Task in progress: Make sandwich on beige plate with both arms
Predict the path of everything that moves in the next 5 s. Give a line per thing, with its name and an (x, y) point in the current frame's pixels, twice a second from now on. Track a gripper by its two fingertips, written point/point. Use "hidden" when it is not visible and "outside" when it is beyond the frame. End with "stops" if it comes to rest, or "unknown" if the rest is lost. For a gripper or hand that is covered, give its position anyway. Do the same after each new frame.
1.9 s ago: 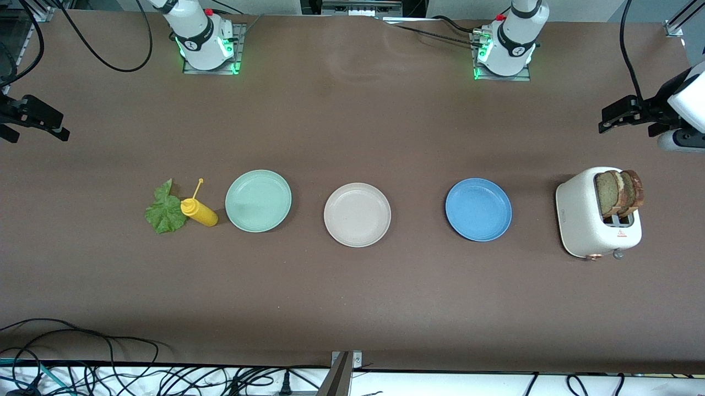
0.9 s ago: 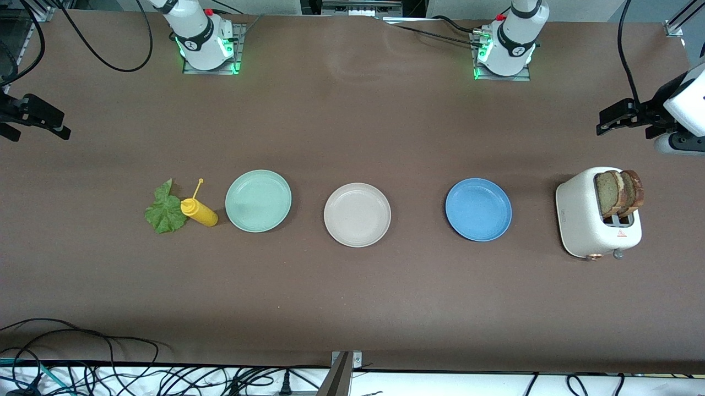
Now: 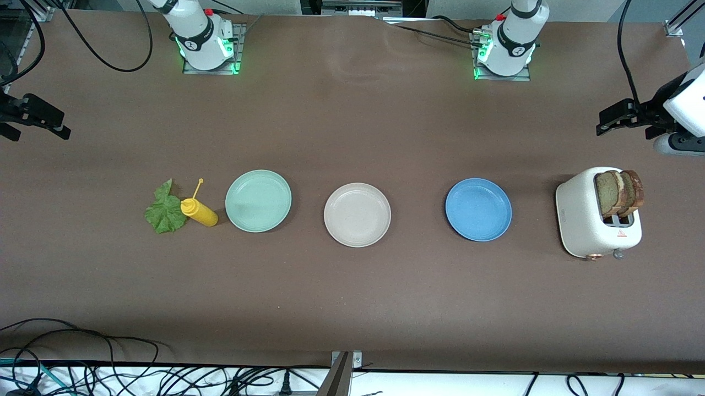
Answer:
robot's left gripper: (599, 131)/(645, 134) (599, 131)/(644, 135) (599, 131)/(644, 135) (599, 132)/(644, 135) (598, 132)/(644, 135) (598, 132)/(644, 135) (598, 132)/(644, 135) (598, 132)/(644, 135) (594, 138)/(639, 141) (588, 161)/(628, 164) (599, 177)/(636, 180)

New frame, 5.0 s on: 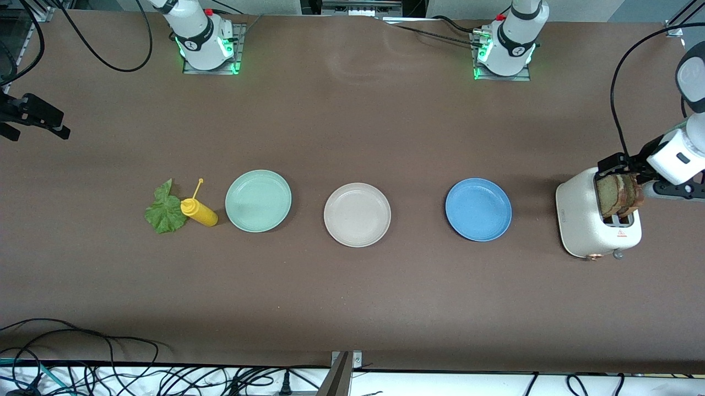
bread slice: (608, 195) (608, 195) (608, 195) (610, 195) (613, 195) (583, 191) (493, 193) (422, 198) (376, 203) (353, 206) (348, 209)
robot's left gripper: (598, 177)/(636, 181) (598, 184)/(633, 188) (589, 189)/(621, 192) (610, 189)/(616, 190) (622, 189)/(627, 189) (593, 182)/(597, 183) (499, 186)/(501, 187) (425, 192)/(428, 193) (373, 196)/(376, 197) (357, 199)/(359, 200) (350, 202)/(352, 202)
robot's right gripper: (19, 137)/(66, 135) (19, 137)/(66, 135) (19, 137)/(66, 135) (19, 137)/(66, 135) (19, 136)/(66, 135) (19, 136)/(66, 135) (19, 136)/(66, 135) (20, 136)/(67, 135) (28, 143)/(73, 142) (38, 162)/(82, 160) (75, 183)/(113, 182)

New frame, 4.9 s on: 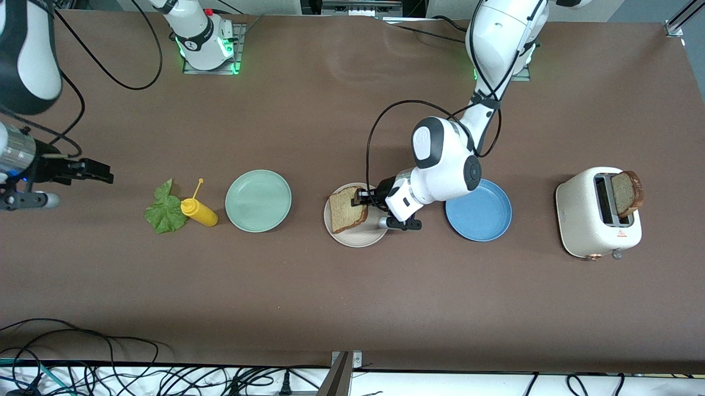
bread slice: (348, 209) (349, 211) (354, 213) (359, 214) stops
green lettuce leaf: (165, 210) (165, 210) (165, 210) (165, 210) (165, 210) (164, 208) (159, 210) (152, 216) (155, 215) (210, 209) (282, 212)
robot's left gripper: (351, 202)/(353, 202) (346, 201)/(357, 203) (351, 205)/(375, 209) (385, 201)/(410, 208) (437, 194)/(464, 203) (494, 188)/(526, 196) (536, 188)/(574, 194) (561, 172)/(601, 175) (566, 150)/(606, 152) (583, 140)/(626, 141) (604, 117)/(651, 118)
robot's right gripper: (71, 181)/(109, 179) (85, 185)/(122, 183) (116, 204)/(148, 202) (137, 209)/(167, 208) (144, 207)/(173, 206) (154, 206)/(172, 205) (161, 208)/(166, 208) (143, 213)/(149, 212) (146, 211)/(151, 210) (195, 203)/(200, 203) (283, 202)/(287, 204)

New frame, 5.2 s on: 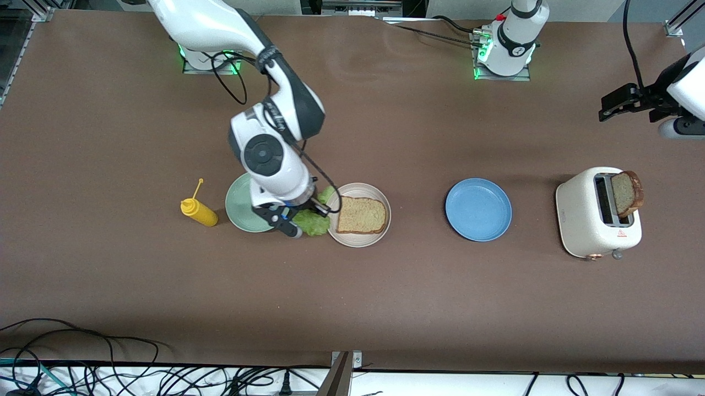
green lettuce leaf: (313, 216) (331, 228) (343, 240) (345, 248) stops
robot's left gripper: (601, 116)/(648, 117) (588, 123)/(632, 124) (585, 129)/(629, 130) (584, 135)/(627, 136) stops
robot's right gripper: (314, 208)/(317, 211) (348, 218)/(352, 221) (339, 213)/(358, 229) (323, 209)/(344, 226) (254, 205)/(285, 218) (186, 205)/(222, 209) (129, 193)/(164, 185) (127, 203)/(154, 185) (153, 218)/(171, 195) (177, 225)/(190, 199) (186, 225)/(197, 199)

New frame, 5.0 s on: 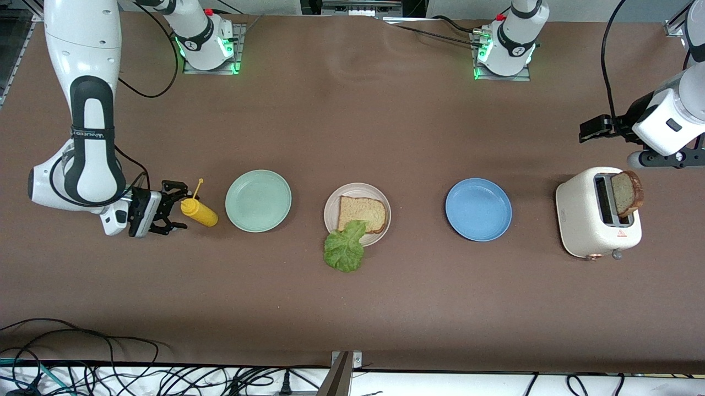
yellow mustard bottle: (199, 211) (199, 211) (200, 213) (197, 217) (196, 216) (216, 209) (236, 202) (257, 204) (278, 207) (261, 210) (236, 213)
robot's left gripper: (582, 138)/(624, 137) (582, 138)/(624, 137) (586, 137)/(629, 135) (595, 134)/(638, 132) (596, 129)/(640, 128) (595, 129)/(639, 128) (592, 130)/(636, 129) stops
robot's right gripper: (186, 225)/(197, 199) (196, 226)/(206, 199) (202, 221)/(208, 205) (199, 219)/(200, 216) (195, 220)/(196, 216) (221, 213)/(223, 210) (239, 206)/(241, 203) (258, 202)/(258, 201) (267, 209)/(268, 208) (276, 206)/(276, 205) (248, 212)/(248, 211)

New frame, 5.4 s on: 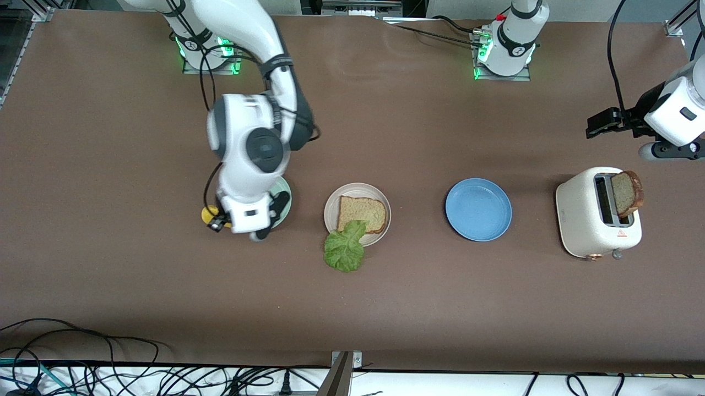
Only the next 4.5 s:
bread slice: (626, 194) (626, 194) (625, 194) (625, 195) (623, 197) (622, 199) (613, 201) (512, 194) (430, 193) (390, 207)
yellow mustard bottle: (215, 216) (211, 230) (197, 229) (180, 223) (184, 219) (190, 216) (195, 213) stops
robot's left gripper: (589, 134)/(632, 133) (609, 151)/(650, 152) (620, 185)/(658, 187) (610, 192)/(645, 195) (619, 191)/(631, 193) (640, 196)/(645, 197) (625, 195)/(628, 196) (515, 191)/(517, 193) (438, 188)/(440, 189) (384, 205)/(386, 206)
robot's right gripper: (221, 218)/(222, 217) (203, 229)/(204, 228) (186, 233)/(187, 232) (181, 224)/(182, 223) (179, 216)/(179, 214) (199, 219)/(199, 217) (195, 224)/(200, 209) (149, 227)/(159, 198) (109, 236)/(124, 204) (98, 231)/(124, 202)

